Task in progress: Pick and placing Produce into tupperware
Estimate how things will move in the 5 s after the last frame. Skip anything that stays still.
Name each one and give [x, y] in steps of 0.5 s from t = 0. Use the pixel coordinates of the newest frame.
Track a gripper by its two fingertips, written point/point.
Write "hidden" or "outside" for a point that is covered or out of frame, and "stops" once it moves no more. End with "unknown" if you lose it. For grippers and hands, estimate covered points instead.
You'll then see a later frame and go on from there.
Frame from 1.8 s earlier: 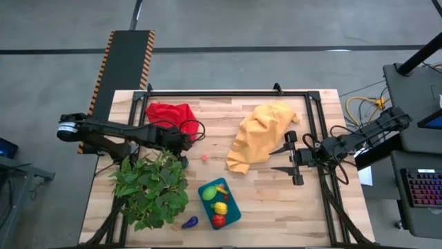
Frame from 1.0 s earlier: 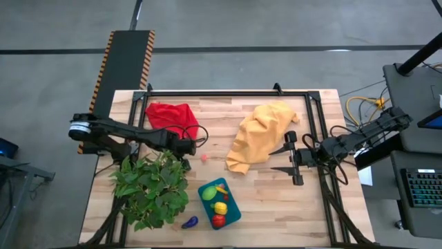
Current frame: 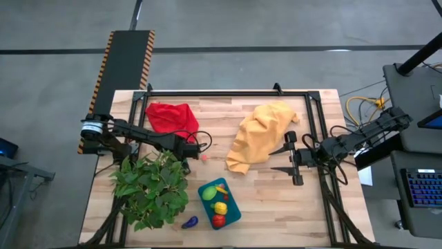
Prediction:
green toy bell pepper: [182, 163] [182, 163] [189, 159] [202, 157] [211, 168] [217, 184] [220, 191] [221, 195] stops
robot's left gripper: [183, 157]/[187, 166] [185, 157]/[187, 164] [190, 156]/[191, 163] [206, 153]/[207, 160] [215, 162]/[214, 170] [222, 182]/[218, 190] [226, 189]/[222, 197] [227, 188]/[221, 197] [225, 167]/[221, 179] [214, 150]/[213, 161] [209, 150]/[208, 161]

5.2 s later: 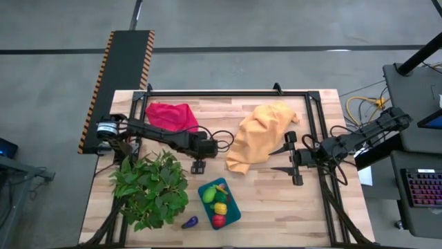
small pink toy fruit: hidden hidden hidden hidden hidden [218, 173] [219, 182] [220, 185] stops
robot's left gripper: [209, 150]/[208, 161] [208, 150]/[207, 160] [209, 152]/[208, 161] [208, 154]/[208, 158] [213, 152]/[212, 155] [222, 172]/[221, 175] [225, 180]/[223, 183] [224, 183]/[221, 187] [225, 182]/[220, 190] [225, 167]/[221, 177] [214, 137]/[213, 149]

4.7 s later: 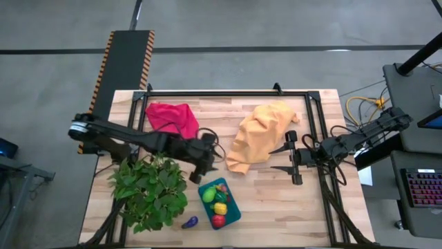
robot's left gripper: [222, 156]/[219, 167] [206, 129]/[206, 141] [177, 102]/[181, 116] [170, 100]/[175, 116] [161, 129]/[168, 144] [143, 179]/[150, 192] [124, 228]/[131, 239] [123, 245]/outside [122, 212]/[129, 226] [107, 119]/[113, 138] [105, 71]/[113, 90]

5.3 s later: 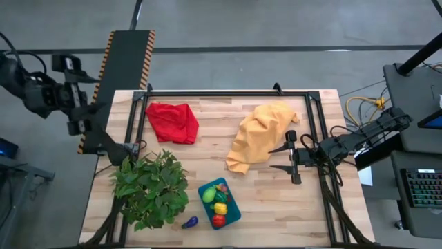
robot's left gripper: [108, 87]/[111, 105] [127, 110]/[128, 125] [122, 125]/[116, 138] [133, 112]/[131, 122] [140, 134]/[140, 137] [130, 135]/[130, 135] [127, 146]/[127, 146] [134, 165]/[134, 165] [135, 162]/[135, 162] [123, 135]/[123, 135] [140, 132]/[140, 132]

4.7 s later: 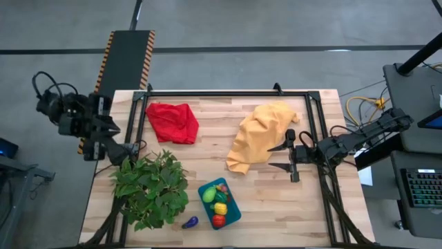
robot's left gripper: [121, 133]/[121, 133] [149, 132]/[149, 132] [145, 146]/[145, 146] [165, 120]/[165, 120] [164, 101]/[164, 101] [190, 77]/[190, 77] [157, 40]/[157, 40] [172, 97]/[172, 97] [157, 102]/[157, 102] [151, 109]/[151, 109] [167, 123]/[167, 123]

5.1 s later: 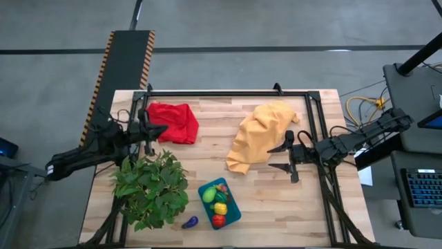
robot's left gripper: [168, 126]/[168, 126] [171, 140]/[171, 140] stops
robot's right gripper: [268, 164]/[267, 153] [268, 164]/[266, 153] [245, 184]/[242, 171] [217, 213]/[213, 193] [202, 233]/[199, 212] [192, 241]/[189, 221] [190, 231]/[189, 213] [191, 226]/[189, 209] [191, 230]/[189, 213] stops

